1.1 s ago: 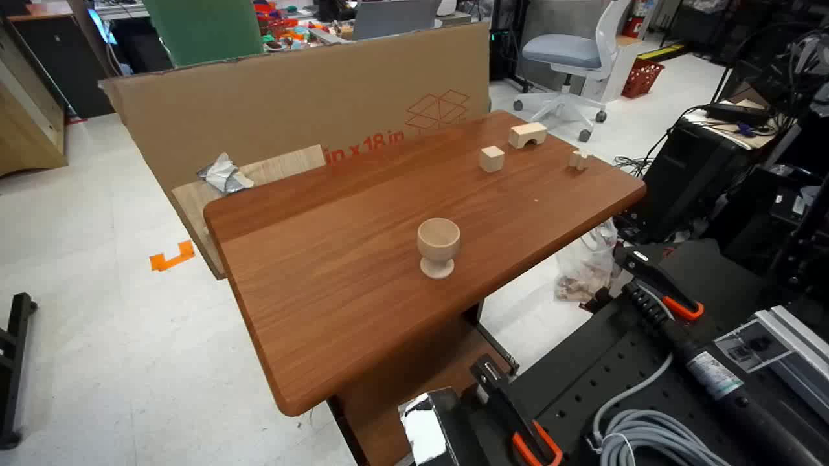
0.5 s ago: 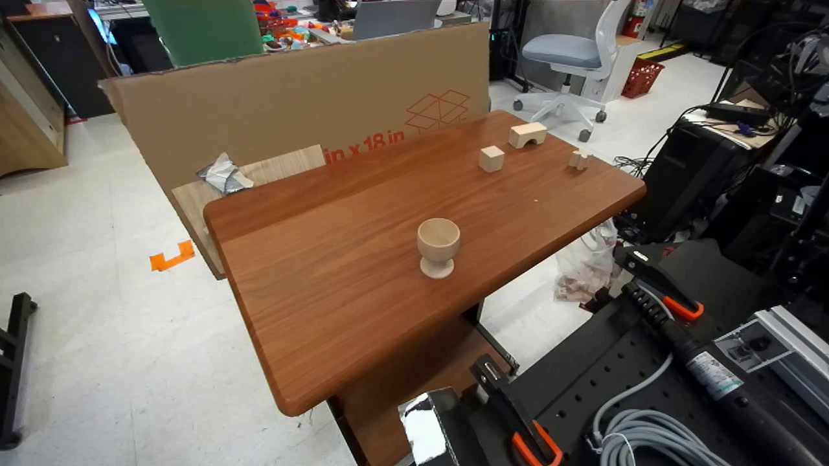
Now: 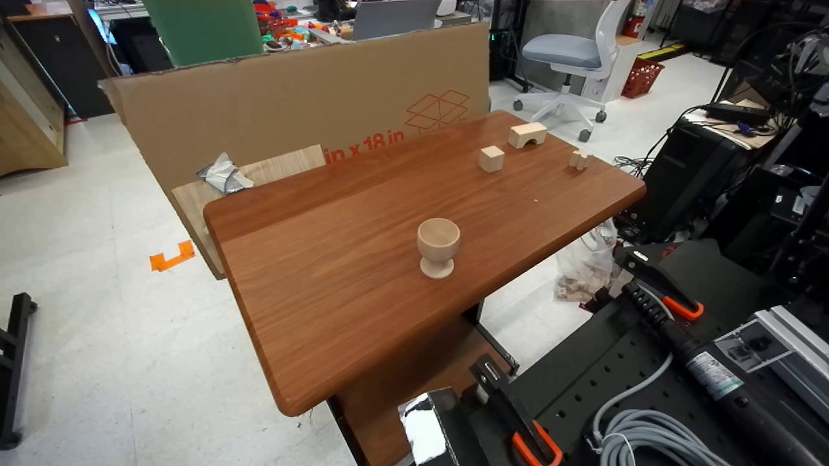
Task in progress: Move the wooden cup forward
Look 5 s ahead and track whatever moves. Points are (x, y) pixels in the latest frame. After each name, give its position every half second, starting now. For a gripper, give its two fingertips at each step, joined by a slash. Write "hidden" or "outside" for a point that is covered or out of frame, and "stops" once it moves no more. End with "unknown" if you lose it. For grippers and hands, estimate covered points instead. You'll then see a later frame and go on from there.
wooden cup: (438, 247) (438, 247) (438, 247) (438, 247) (438, 247) (438, 247) (438, 247) (438, 247) (438, 247) (437, 247) (421, 238)
gripper: outside outside outside outside outside/(514, 4) (567, 88)/(491, 116) (551, 143)/(478, 171) (544, 197)/(473, 226) (513, 229)/(444, 259) (484, 236)/(419, 267) (453, 240)/(414, 261)

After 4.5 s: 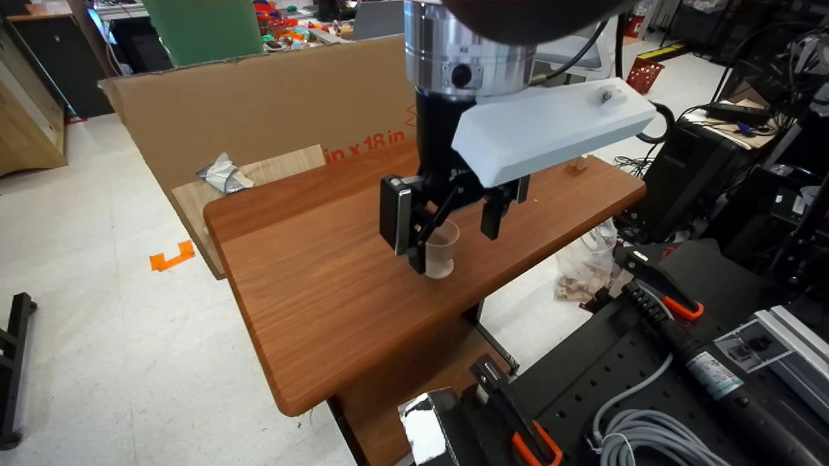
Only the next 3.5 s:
wooden cup: (438, 247) (422, 238) (407, 229) (378, 190) (348, 151) (353, 164) (358, 177) (361, 185)
gripper: (486, 236)/(421, 267) (455, 239)/(414, 262) (430, 221)/(396, 239) (371, 149)/(332, 162) (372, 146)/(337, 156) (376, 168)/(343, 179) (381, 180)/(349, 190) (381, 166)/(324, 181)

